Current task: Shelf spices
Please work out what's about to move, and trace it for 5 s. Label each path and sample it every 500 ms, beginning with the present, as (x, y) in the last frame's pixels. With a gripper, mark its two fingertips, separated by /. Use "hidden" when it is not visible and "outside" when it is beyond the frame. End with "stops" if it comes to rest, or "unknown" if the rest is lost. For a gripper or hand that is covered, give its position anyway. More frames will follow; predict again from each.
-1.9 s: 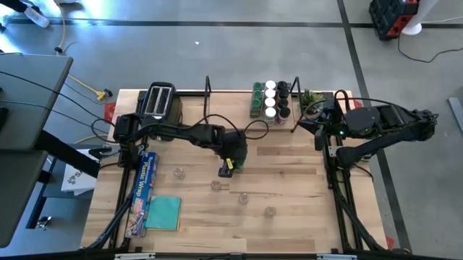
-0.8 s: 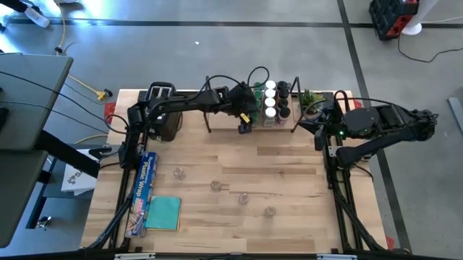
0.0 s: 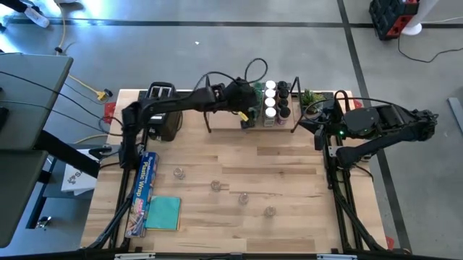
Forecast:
robot's left gripper: (257, 101)/(259, 112) (233, 118)/(235, 123) (245, 116)/(246, 116) (245, 115)/(245, 115) (250, 129)/(250, 129) (256, 123)/(256, 123) (259, 122)/(259, 122) (245, 128)/(245, 128) (244, 113)/(244, 113) (249, 113)/(249, 113) (245, 118)/(245, 118)

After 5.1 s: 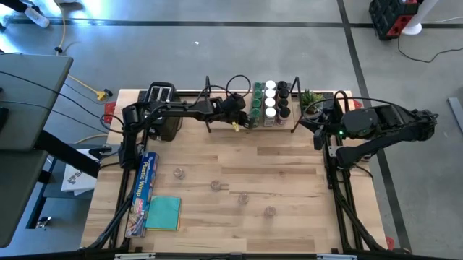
robot's left gripper: (247, 119)/(247, 119) (251, 120)/(251, 120) (248, 109)/(248, 109) (252, 107)/(252, 107) (250, 97)/(250, 97) (253, 100)/(253, 100) (251, 92)/(251, 92) (253, 95)/(253, 95) (252, 85)/(252, 85) (254, 89)/(254, 89) (257, 89)/(257, 89)

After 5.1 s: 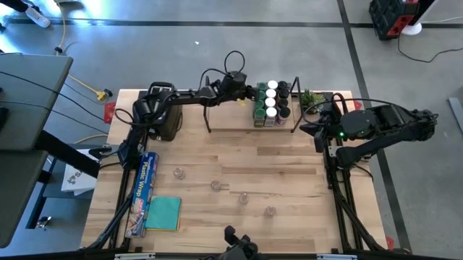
robot's left gripper: (256, 89)/(256, 89) (254, 99)/(254, 99) (254, 99)/(254, 99) (255, 106)/(255, 106) (250, 109)/(250, 109) (256, 122)/(256, 122) (255, 126)/(255, 126) (249, 97)/(249, 97) (255, 98)/(255, 98) (256, 99)/(256, 99) (249, 97)/(249, 97)

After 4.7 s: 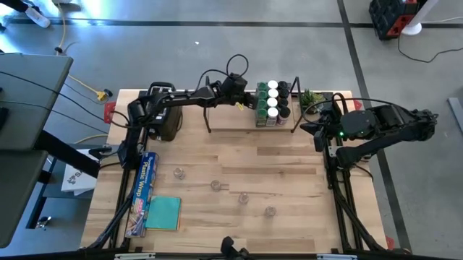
robot's left gripper: (254, 98)/(254, 98) (239, 102)/(239, 102) (191, 120)/(191, 120) (168, 121)/(168, 121) (164, 116)/(164, 116) (164, 116)/(164, 116) (164, 115)/(164, 115) (163, 106)/(163, 106) (162, 98)/(162, 98) (163, 100)/(163, 100) (166, 102)/(166, 102)
robot's right gripper: (300, 126)/(300, 126) (293, 140)/(293, 139) (275, 191)/(272, 178) (268, 216)/(271, 201) (269, 219)/(273, 206) (267, 215)/(270, 208) (249, 151)/(253, 145) (243, 95)/(246, 90) (243, 100)/(246, 95) (245, 99)/(249, 92) (244, 98)/(249, 90)

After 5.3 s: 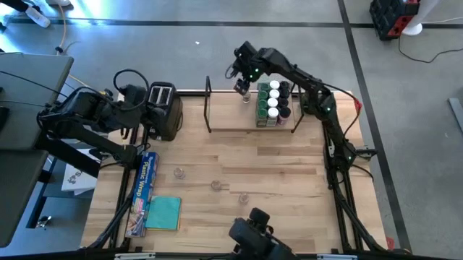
robot's left gripper: (168, 105)/(168, 105) (174, 148)/(180, 154) (179, 162)/(181, 176) (179, 168)/(180, 182) (182, 172)/(184, 179) (221, 142)/(224, 148) (257, 103)/(263, 108) (247, 102)/(251, 108) (243, 100)/(247, 106) (245, 100)/(248, 108) (243, 95)/(247, 104)
robot's right gripper: (239, 87)/(244, 80) (243, 64)/(248, 55) (248, 75)/(254, 65) (252, 92)/(260, 82) (266, 85)/(274, 73) (304, 60)/(315, 49) (309, 75)/(316, 63) (313, 72)/(322, 61) (315, 65)/(326, 56) stops

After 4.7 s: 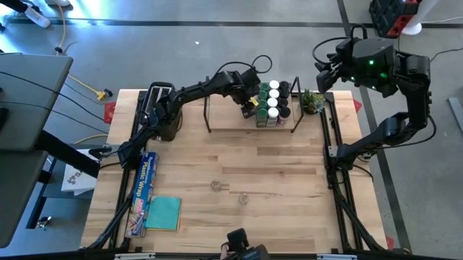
robot's left gripper: (246, 99)/(250, 108) (244, 92)/(249, 101) (251, 100)/(251, 100) (250, 105)/(250, 105) (247, 104)/(247, 104) (246, 103)/(246, 103) (245, 101)/(245, 102) (233, 108)/(234, 110) (218, 151)/(219, 153) (228, 186)/(230, 191) (205, 182)/(209, 194)
robot's right gripper: (315, 65)/(326, 57) (315, 65)/(326, 57) (315, 65)/(326, 56) (315, 65)/(326, 57) (315, 65)/(326, 57) (315, 65)/(326, 56) (315, 65)/(326, 56) (315, 65)/(326, 57) (315, 69)/(325, 58) (304, 70)/(311, 56) (304, 69)/(310, 55)

